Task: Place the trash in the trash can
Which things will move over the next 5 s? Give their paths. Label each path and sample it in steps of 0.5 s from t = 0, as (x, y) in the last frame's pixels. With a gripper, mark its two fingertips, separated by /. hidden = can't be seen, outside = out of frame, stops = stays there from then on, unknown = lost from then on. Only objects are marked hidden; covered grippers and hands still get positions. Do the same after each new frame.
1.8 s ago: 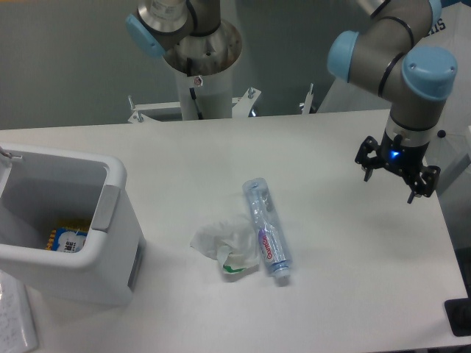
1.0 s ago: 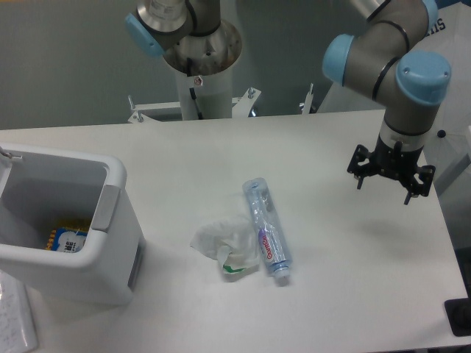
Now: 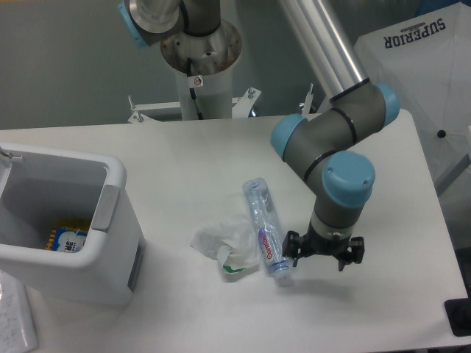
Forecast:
clear plastic bottle: (267, 229) (267, 229) (267, 229) (267, 231) (269, 239) (270, 247) (230, 238) (138, 208) (46, 178) (32, 190) (29, 200)
gripper: (339, 271)/(297, 267) (312, 270)/(272, 268) (308, 279)/(270, 281) (283, 271)/(280, 271) (293, 273)/(293, 273) (307, 298)/(307, 298) (248, 277)/(248, 277) (116, 205)/(116, 205) outside outside outside

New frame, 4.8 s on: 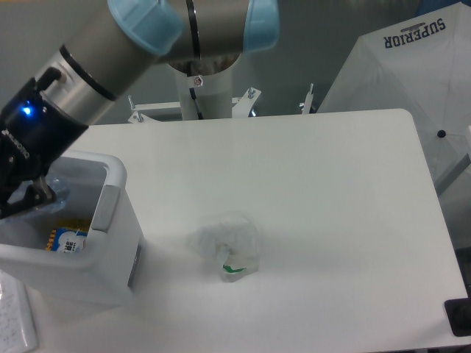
crumpled white plastic wrapper: (228, 247) (228, 247) (228, 247) (228, 247) (228, 247) (228, 247) (228, 247) (236, 255) (243, 262) (251, 270) (220, 250)
gripper: outside (10, 242)/outside (88, 256)/(40, 211) (261, 258)/(207, 228) (300, 255)/(254, 235) (283, 252)/(243, 239) (249, 247)/(213, 233) (254, 244)/(219, 233) (239, 246)/(237, 245) (253, 253)/(253, 253) (272, 262)/(272, 262)

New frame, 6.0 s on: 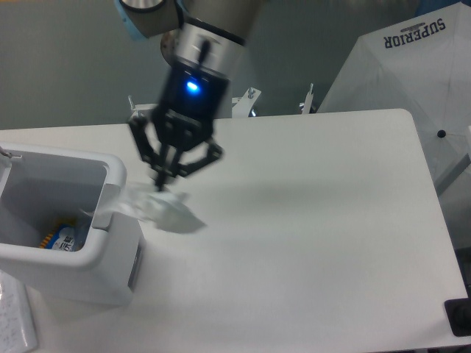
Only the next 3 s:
crumpled white plastic wrapper: (157, 209) (109, 217) (62, 225) (41, 229) stops
gripper: (155, 195)/(155, 195) (63, 173)/(63, 173) (59, 177)/(10, 143) (147, 211)/(94, 189) (309, 248)/(252, 241) (363, 241)/(310, 230) (382, 222)/(337, 205)

